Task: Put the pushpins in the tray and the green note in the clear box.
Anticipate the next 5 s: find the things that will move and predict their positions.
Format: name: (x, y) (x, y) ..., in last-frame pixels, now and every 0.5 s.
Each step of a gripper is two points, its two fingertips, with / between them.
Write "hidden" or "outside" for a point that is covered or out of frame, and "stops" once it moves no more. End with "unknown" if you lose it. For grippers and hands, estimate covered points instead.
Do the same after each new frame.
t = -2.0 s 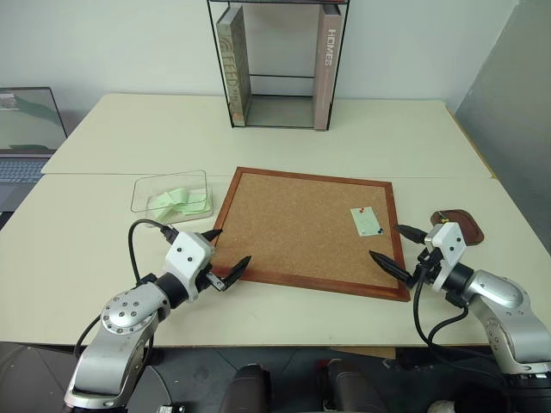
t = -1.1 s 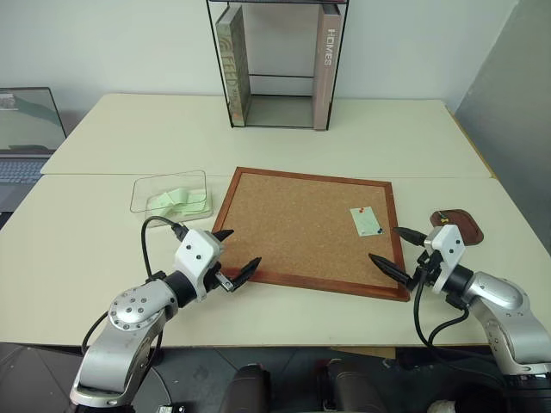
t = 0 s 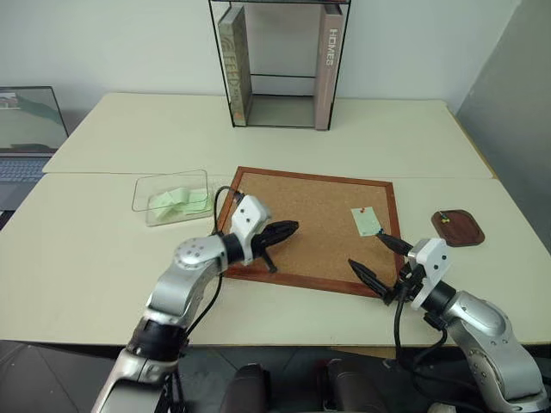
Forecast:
red pushpin: (362, 210) (362, 210) (362, 210) (362, 210) hidden hidden hidden hidden hidden hidden (467, 238)
left gripper: (298, 223)/(299, 225) (320, 231)/(321, 232) (324, 230)/(325, 231) (322, 231)/(322, 233) (323, 232)/(323, 234) (325, 235)/(325, 237) (327, 237)/(327, 240) stops
right gripper: (348, 259)/(375, 233) (349, 232)/(377, 213) (351, 212)/(373, 206) (355, 212)/(367, 207) (360, 209)/(362, 208) (356, 187)/(359, 186) (419, 210)/(421, 209) (456, 225)/(461, 224) (454, 218)/(473, 214) (421, 218)/(444, 217) (374, 233)/(396, 227)

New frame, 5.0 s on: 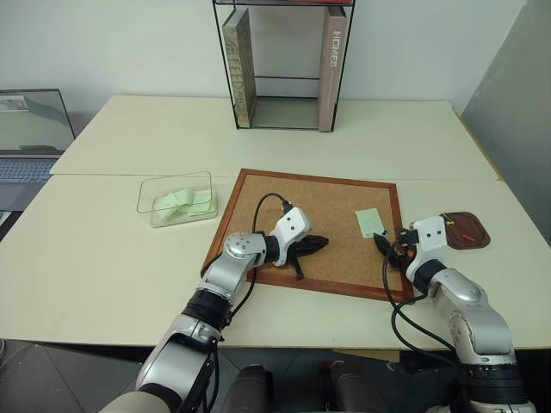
blue pushpin: (384, 231) hidden hidden hidden hidden hidden hidden hidden hidden (471, 231) (471, 231)
right gripper: (374, 233)/(396, 227) (371, 230)/(384, 226) (367, 226)/(372, 224) (381, 217)/(383, 215) (439, 209)/(442, 207) (465, 225)/(467, 225) (469, 212)/(486, 215) (436, 212)/(460, 214) (390, 226)/(403, 224) (362, 231)/(365, 229) (360, 218)/(362, 215)

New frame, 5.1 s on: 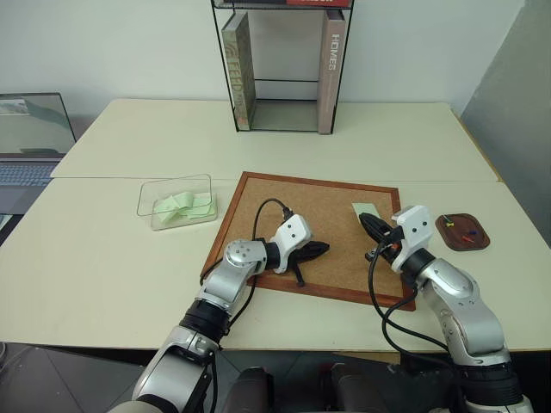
green paper note: (368, 215) (370, 212) (369, 209) (368, 207) (359, 209) (348, 212) (348, 209) (347, 209) (343, 207) (338, 206) (312, 196)
left gripper: (330, 245)/(330, 247) (323, 221)/(328, 231) (319, 209)/(331, 227) (316, 199)/(335, 225) (331, 192)/(343, 224) (346, 188)/(347, 219) (345, 200)/(345, 213) (342, 207)/(343, 210) (339, 208)/(340, 210) (336, 208)/(338, 210) (311, 200)/(312, 202)
right gripper: (359, 215)/(362, 213) (362, 209)/(364, 207) (360, 208)/(363, 206) (358, 207)/(361, 206) (351, 208)/(353, 206) (339, 211)/(342, 208) (340, 209)/(343, 206) (356, 209)/(361, 206) (395, 213)/(406, 209) (435, 216)/(451, 211) (421, 216)/(442, 206)

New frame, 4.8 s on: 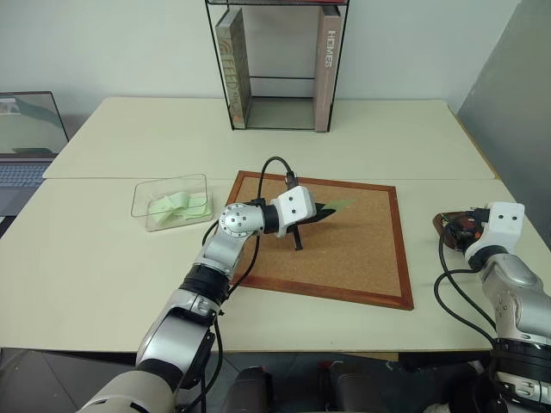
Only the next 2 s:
green paper note: (337, 206) (275, 182) (208, 166) (196, 177) (183, 187)
left gripper: (335, 208)/(337, 210) (275, 188)/(276, 191) (210, 175)/(213, 178) (191, 175)/(204, 185) (171, 175)/(196, 191)
right gripper: (451, 219)/(471, 213) (375, 212)/(399, 195) (306, 205)/(331, 181) (291, 204)/(316, 180) (275, 203)/(302, 180)

